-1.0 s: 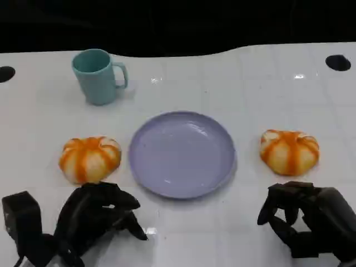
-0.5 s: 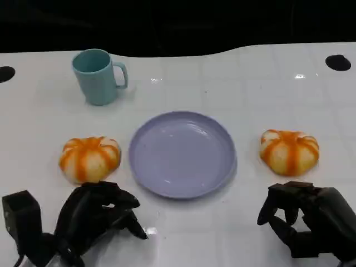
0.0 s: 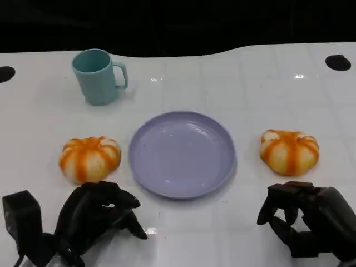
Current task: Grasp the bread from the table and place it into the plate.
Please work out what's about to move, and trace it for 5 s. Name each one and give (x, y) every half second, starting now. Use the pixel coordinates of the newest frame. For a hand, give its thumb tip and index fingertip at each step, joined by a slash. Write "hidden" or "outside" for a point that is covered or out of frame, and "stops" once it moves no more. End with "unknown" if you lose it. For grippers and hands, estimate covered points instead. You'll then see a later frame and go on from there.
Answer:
round orange-striped bread: (289, 152) (289, 152) (289, 152) (289, 152) (289, 152) (289, 152) (290, 151) (284, 144) (267, 126) (243, 121) (208, 133)
right robot hand: (269, 219)/(259, 224) (278, 196)/(264, 188) (288, 185)/(270, 148) (294, 187)/(275, 130) (287, 183)/(269, 126) (281, 178)/(265, 127) (281, 174)/(267, 132) (274, 166)/(263, 134) (256, 151)/(248, 121) (232, 147)/(225, 118) (200, 158)/(190, 131)

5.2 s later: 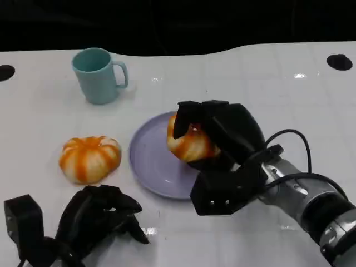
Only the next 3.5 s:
round orange-striped bread: (195, 138) (180, 140) (167, 160) stops
right robot hand: (188, 163)/(176, 136) (178, 164)/(160, 120) (179, 167)/(163, 109) (197, 166)/(179, 125) (233, 167)/(217, 160) (264, 196)/(252, 204) (275, 218)/(266, 230) (277, 218)/(269, 228)

